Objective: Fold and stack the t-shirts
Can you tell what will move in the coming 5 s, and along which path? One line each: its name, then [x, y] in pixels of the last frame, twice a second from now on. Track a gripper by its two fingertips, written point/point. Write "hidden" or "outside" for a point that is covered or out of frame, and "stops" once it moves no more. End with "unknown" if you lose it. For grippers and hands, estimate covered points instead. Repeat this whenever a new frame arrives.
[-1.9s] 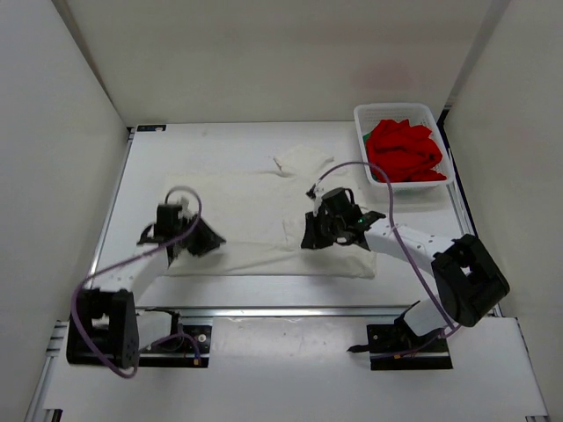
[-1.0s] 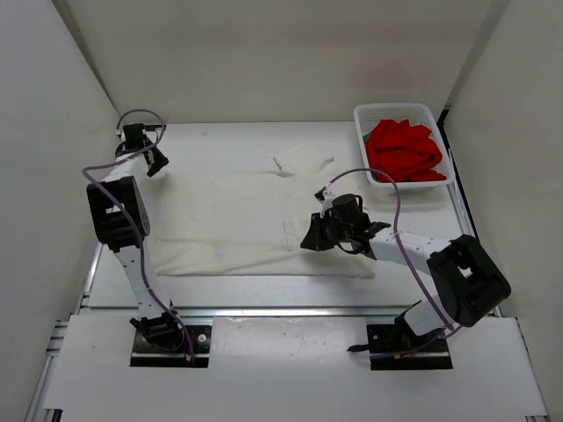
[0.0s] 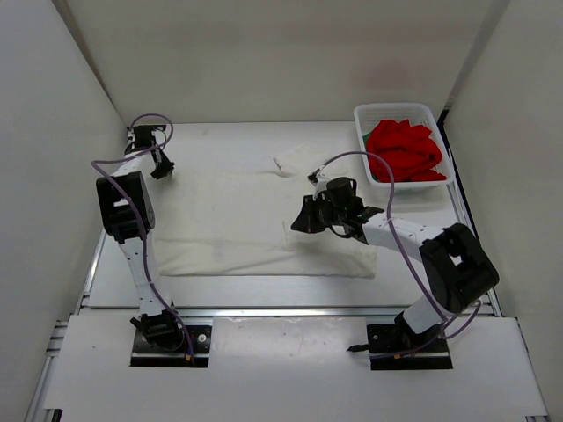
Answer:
white t-shirt: [267, 220] [267, 220] [267, 220] [267, 220] [267, 220] [265, 228] [264, 236] stops
robot's left gripper: [165, 174]/[170, 170] [168, 174]/[168, 174] [172, 176]/[172, 176] [171, 175]/[171, 175] [170, 176]/[170, 176] [164, 178]/[164, 178] [154, 195]/[154, 195] [151, 221]/[155, 213] [173, 201]/[176, 196] [251, 222]/[256, 220] [257, 236]/[261, 235]
robot's right gripper: [291, 227]/[291, 227] [296, 174]/[301, 174] [311, 144]/[325, 146] [306, 148]/[308, 149] [308, 152]/[308, 152] [340, 177]/[340, 177] [348, 205]/[348, 205] [351, 251]/[352, 252] [316, 212]/[320, 211] [303, 212]/[310, 210] [307, 207]/[311, 206]

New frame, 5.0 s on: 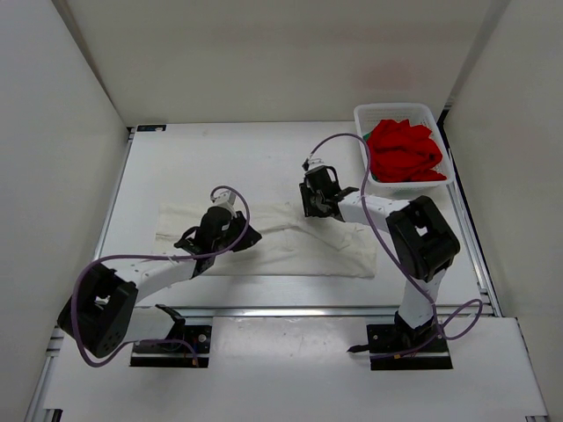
white t-shirt: [265, 239] [265, 239] [265, 239] [264, 240] [264, 240] [264, 240] [264, 240] [264, 240] [261, 237] [249, 221] [248, 199]
robot's left gripper: [256, 236]/[261, 235] [249, 233]/[253, 231] [250, 230]/[254, 229] [246, 224]/[249, 223] [248, 218]/[252, 216] [249, 224]/[253, 221] [244, 210]/[248, 207] [213, 224]/[216, 219] [243, 206]/[249, 201] [244, 215]/[250, 213] [232, 220]/[239, 218]
robot's right gripper: [306, 208]/[312, 207] [307, 211]/[313, 210] [311, 213]/[311, 213] [301, 245]/[301, 245] [330, 241]/[330, 241] [352, 265]/[352, 265] [337, 213]/[337, 213] [350, 210]/[350, 210] [313, 222]/[313, 222] [272, 162]/[273, 162] [281, 94]/[282, 94]

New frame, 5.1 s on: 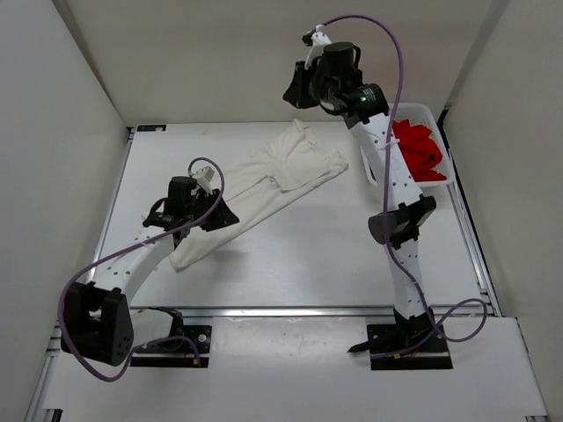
white t-shirt: [247, 193] [247, 193] [247, 193] [252, 198] [267, 210] [278, 216] [279, 208] [279, 208] [279, 209] [279, 212] [282, 205]
robot's left gripper: [233, 221]/[239, 219] [231, 212]/[233, 212] [230, 209]/[232, 209] [234, 211]/[238, 210] [229, 248]/[242, 246] [228, 244]/[241, 242] [220, 258]/[235, 255] [211, 263]/[225, 259] [222, 273]/[232, 270] [229, 283]/[229, 283] [235, 266]/[235, 266]
robot's right gripper: [283, 98]/[283, 98] [284, 238]/[289, 237] [227, 237]/[234, 236] [271, 246]/[271, 246] [321, 203]/[333, 205] [325, 166]/[328, 167] [316, 151]/[328, 153] [313, 210]/[319, 209] [308, 283]/[316, 282] [301, 296]/[301, 296] [312, 266]/[312, 266]

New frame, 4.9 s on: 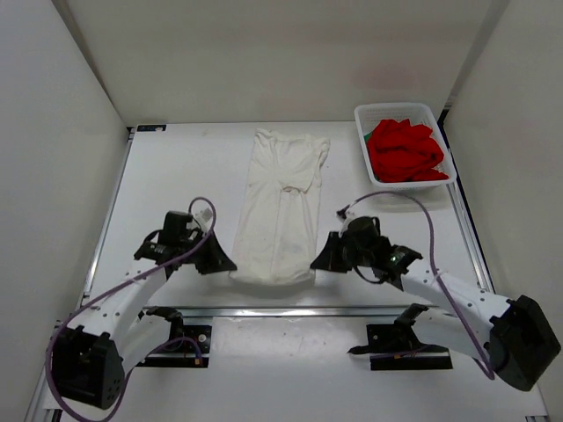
white t-shirt: [281, 208] [283, 191] [284, 187] [284, 186] [281, 193] [281, 198] [280, 196] [278, 195] [278, 195] [279, 197] [281, 206]
robot's left gripper: [235, 266]/[235, 266] [244, 190]/[244, 190] [242, 186]/[249, 180] [264, 213]/[269, 210] [247, 247]/[253, 244] [255, 246]/[262, 244] [252, 252]/[258, 249] [240, 244]/[248, 241] [230, 249]/[241, 244] [238, 248]/[242, 247] [240, 256]/[240, 255]
robot's right gripper: [312, 266]/[312, 266] [324, 202]/[324, 202] [320, 187]/[324, 188] [300, 201]/[300, 201] [303, 245]/[303, 245] [280, 214]/[280, 214] [276, 202]/[276, 202] [293, 184]/[293, 184] [309, 236]/[313, 235] [317, 243]/[322, 244] [316, 256]/[316, 256]

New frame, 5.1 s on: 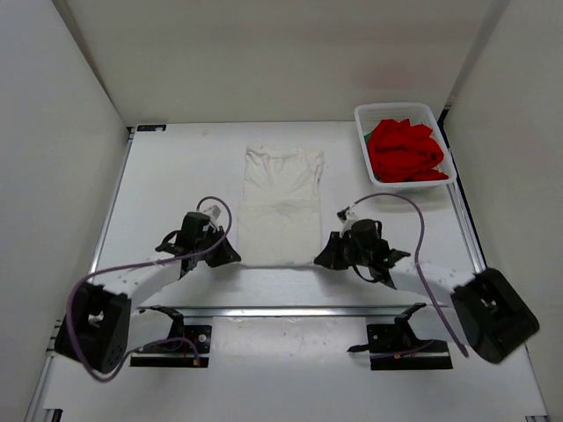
white t-shirt: [281, 207] [289, 213] [296, 190] [298, 179] [301, 179] [223, 183] [153, 179] [158, 154] stops
robot's left gripper: [240, 258]/[240, 258] [238, 223]/[238, 223] [261, 150]/[262, 149] [240, 167]/[256, 156] [274, 180]/[275, 180] [182, 191]/[182, 189] [159, 193]/[159, 191] [150, 179]/[149, 168] [160, 178]/[160, 178] [276, 218]/[282, 217] [266, 247]/[273, 247]
robot's right gripper: [315, 261]/[315, 261] [327, 235]/[327, 235] [338, 159]/[338, 159] [327, 152]/[337, 154] [324, 195]/[333, 197] [313, 207]/[321, 208] [298, 245]/[304, 244] [301, 242]/[312, 242] [323, 196]/[323, 196] [407, 137]/[411, 139] [393, 139]/[398, 141]

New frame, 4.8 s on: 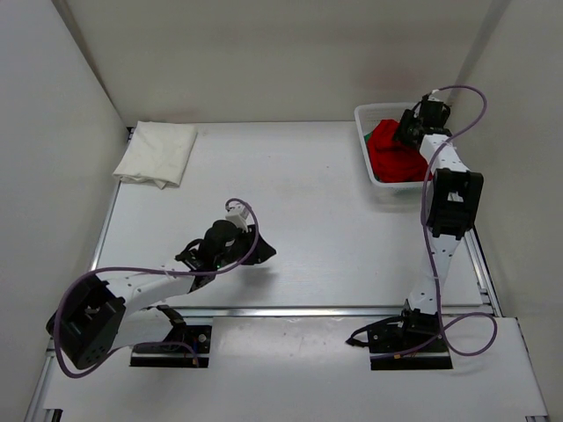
red t-shirt: [405, 152] [405, 152] [373, 123] [299, 168] [284, 229] [281, 246] [282, 246] [284, 246] [270, 215] [254, 200] [254, 190]
robot's left gripper: [268, 250]/[276, 250] [263, 244]/[270, 243] [248, 224]/[254, 222] [226, 216]/[232, 212] [218, 220]/[227, 214] [223, 260]/[241, 256] [238, 264]/[241, 264] [239, 262]/[242, 261] [227, 196]/[230, 195] [184, 121]/[187, 120] [233, 89]/[238, 87]
robot's right gripper: [395, 136]/[404, 140] [395, 134]/[395, 134] [383, 51]/[383, 51] [320, 47]/[320, 47] [340, 175]/[342, 179] [289, 186]/[293, 185] [283, 223]/[294, 217] [295, 213]/[295, 213] [348, 197]/[348, 197] [362, 182]/[362, 182] [355, 206]/[355, 206]

